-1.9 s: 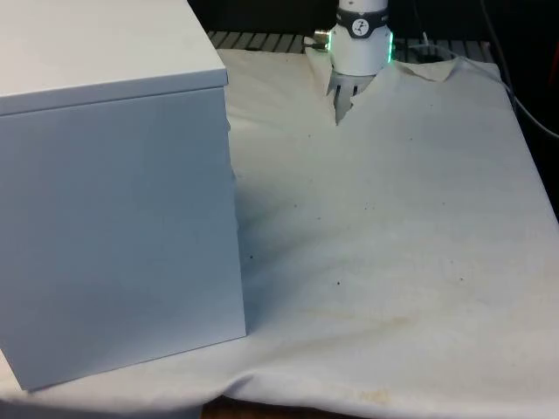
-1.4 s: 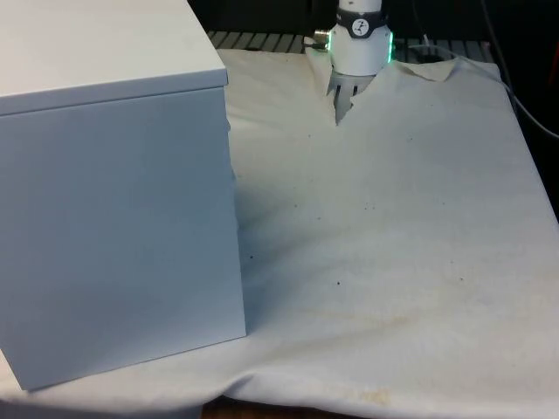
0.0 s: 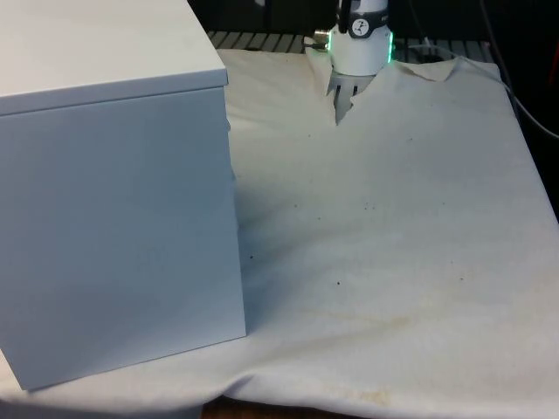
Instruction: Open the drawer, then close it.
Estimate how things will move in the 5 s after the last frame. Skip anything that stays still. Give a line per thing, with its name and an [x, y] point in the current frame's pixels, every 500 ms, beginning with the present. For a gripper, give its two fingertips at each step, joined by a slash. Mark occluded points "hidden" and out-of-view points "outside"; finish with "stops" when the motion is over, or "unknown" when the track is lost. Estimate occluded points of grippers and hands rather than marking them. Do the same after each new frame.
black robot gripper: [266, 28]/[342, 32] [241, 34]/[319, 41] [237, 41]/[315, 51] [230, 52]/[305, 65] [220, 59]/[294, 72] [208, 53]/[281, 72] [208, 53]/[278, 76] [212, 57]/[283, 79] [213, 54]/[282, 79] [218, 52]/[284, 84] [220, 50]/[283, 88]

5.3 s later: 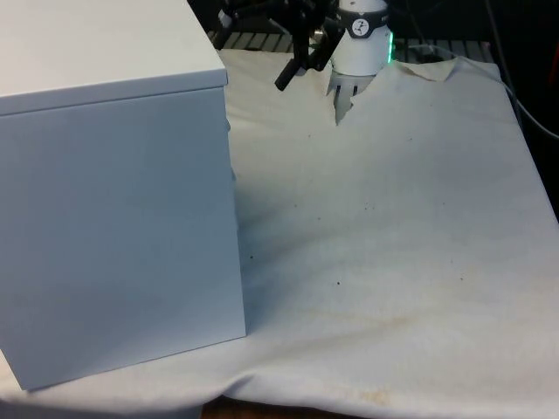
white drawer: [133, 82] [133, 82] [133, 82] [134, 82] [136, 82] [143, 81] [161, 79] [195, 73] [231, 68] [262, 64] [284, 65]
black robot gripper: [217, 48]/[279, 88] [213, 51]/[273, 97] [204, 47]/[262, 99] [211, 64]/[239, 94] [215, 72]/[223, 82] [222, 71]/[230, 81] [238, 68]/[247, 78] [271, 61]/[280, 71] [307, 55]/[315, 64] [335, 46]/[343, 55] [354, 37]/[367, 50]

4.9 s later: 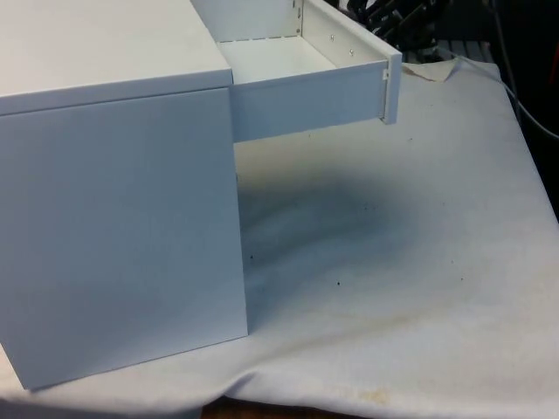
white drawer: [285, 61] [283, 80] [281, 95] [281, 95] [281, 95] [281, 95] [281, 95] [279, 94] [270, 91] [261, 87] [253, 85]
black robot gripper: [355, 38]/[364, 47] [348, 29]/[376, 63] [344, 23]/[388, 77] [361, 36]/[403, 90] [383, 67]/[420, 116] [386, 90]/[411, 125] [387, 108]/[393, 115] [371, 102]/[376, 109] [356, 92]/[361, 99] [341, 82]/[346, 89] [327, 69]/[331, 76]

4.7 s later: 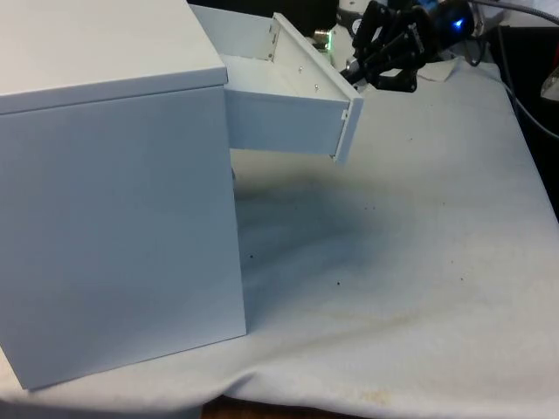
white drawer: [257, 86] [250, 84] [236, 79] [211, 73] [186, 75] [163, 77] [151, 79] [137, 82] [134, 82] stops
black robot gripper: [335, 78]/[340, 85] [321, 64]/[326, 70] [303, 49]/[307, 56] [280, 39]/[283, 46] [255, 39]/[258, 46] [233, 40]/[236, 47] [221, 42]/[223, 49] [209, 40]/[211, 48] [206, 39]/[208, 47] [205, 38]/[208, 47] [214, 24]/[216, 32]

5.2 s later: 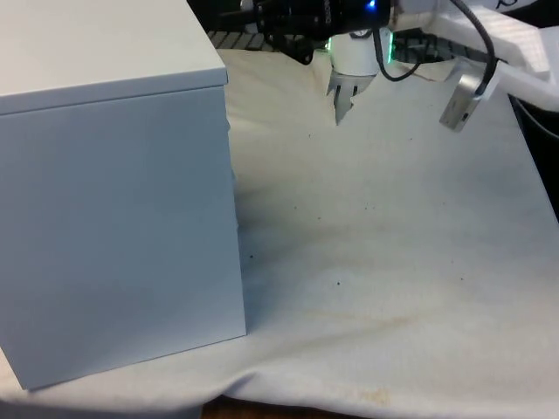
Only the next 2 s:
black robot gripper: [219, 15]/[222, 22] [239, 6]/[242, 14] [261, 19]/[264, 26] [264, 8]/[277, 49] [266, 2]/[285, 63]

